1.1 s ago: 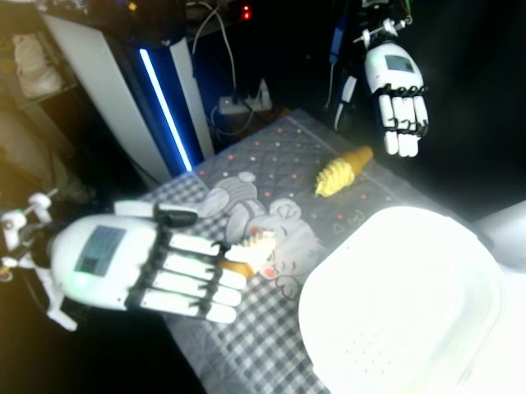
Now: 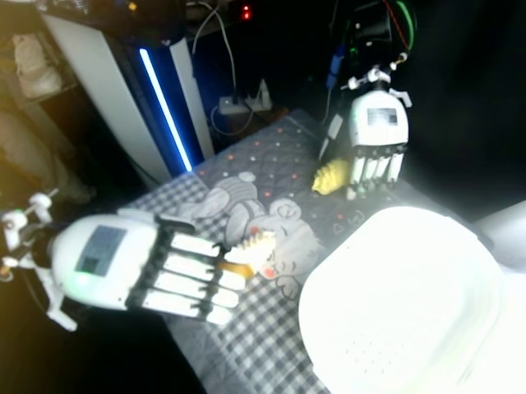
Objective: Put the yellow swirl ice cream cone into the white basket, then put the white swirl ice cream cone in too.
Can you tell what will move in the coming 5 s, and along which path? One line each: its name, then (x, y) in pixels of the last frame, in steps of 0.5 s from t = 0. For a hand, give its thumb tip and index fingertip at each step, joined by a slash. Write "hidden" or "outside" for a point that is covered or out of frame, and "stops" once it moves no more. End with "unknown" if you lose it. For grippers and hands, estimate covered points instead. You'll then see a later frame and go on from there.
yellow swirl ice cream cone: (339, 172) (357, 166) (427, 186) (428, 229) (428, 241) stops
left robot hand: (192, 227)/(247, 257) (194, 233)/(247, 264) (201, 235)/(253, 264) (212, 230)/(266, 250) (202, 212)/(266, 216) (212, 210)/(272, 210) (235, 217)/(284, 219) (246, 225)/(287, 230) (245, 234)/(282, 243) (245, 241)/(277, 249) (245, 245)/(271, 243)
right robot hand: (321, 161)/(351, 197) (339, 156)/(373, 183) (390, 185)/(448, 215) (387, 220)/(451, 268) (366, 181)/(454, 219) (348, 144)/(440, 169) (335, 122)/(417, 138) (329, 110)/(405, 123) (328, 110)/(402, 124) (328, 109)/(400, 125) (328, 109)/(398, 127)

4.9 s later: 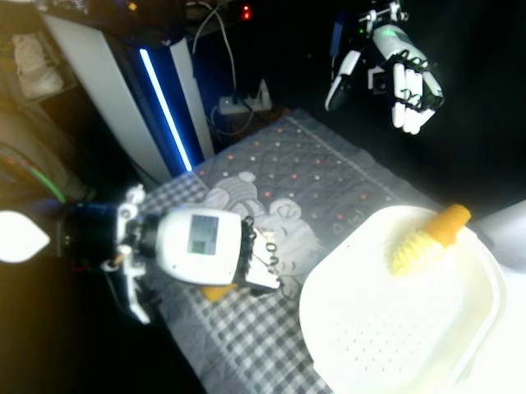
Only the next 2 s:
white swirl ice cream cone: (240, 265) (248, 261) (300, 250) (320, 263) (341, 276)
left robot hand: (245, 245)/(271, 243) (248, 244)/(275, 240) (282, 233)/(320, 224) (268, 161)/(344, 137) (254, 89)/(368, 50)
right robot hand: (328, 109)/(398, 126) (328, 110)/(397, 129) (328, 116)/(395, 138) (338, 102)/(400, 117) (348, 89)/(406, 96)

